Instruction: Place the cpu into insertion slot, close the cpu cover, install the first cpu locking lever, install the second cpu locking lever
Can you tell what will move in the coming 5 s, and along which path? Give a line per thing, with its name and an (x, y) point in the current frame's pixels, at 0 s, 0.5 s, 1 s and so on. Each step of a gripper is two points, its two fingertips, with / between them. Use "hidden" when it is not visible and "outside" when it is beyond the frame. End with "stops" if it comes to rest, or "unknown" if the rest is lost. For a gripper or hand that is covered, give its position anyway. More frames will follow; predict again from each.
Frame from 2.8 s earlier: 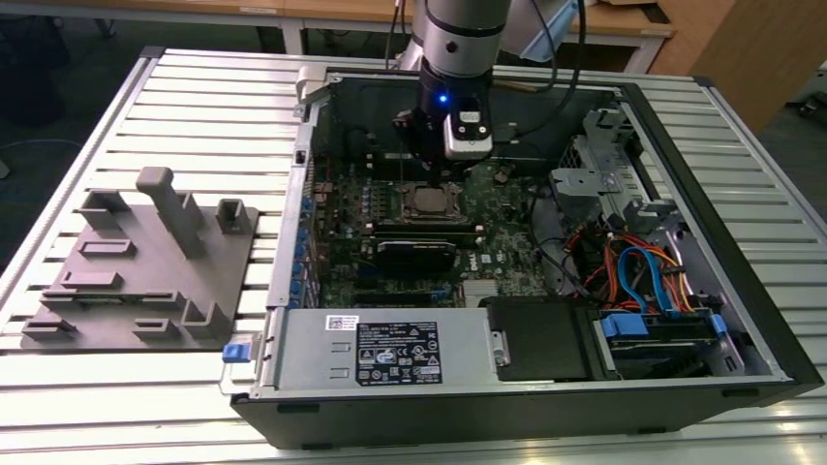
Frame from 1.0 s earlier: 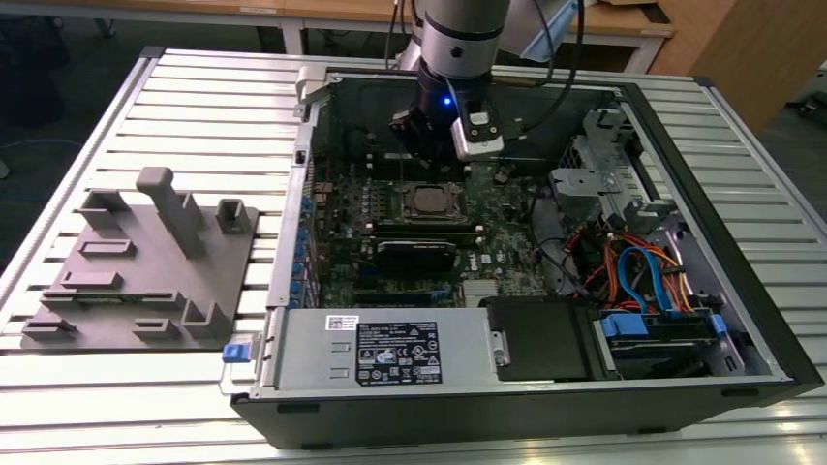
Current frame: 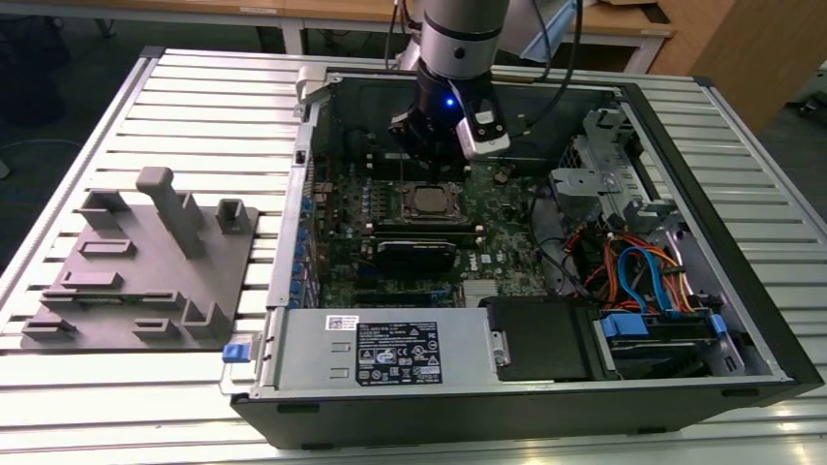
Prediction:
gripper: (431, 187)/(430, 187) (429, 187)/(429, 187) (429, 187)/(429, 187) (429, 187)/(429, 187) (428, 187)/(428, 187) (424, 187)/(424, 187) (420, 186)/(420, 186) (420, 186)/(420, 186) (420, 185)/(419, 185) (418, 186)/(418, 186) (412, 186)/(411, 186)

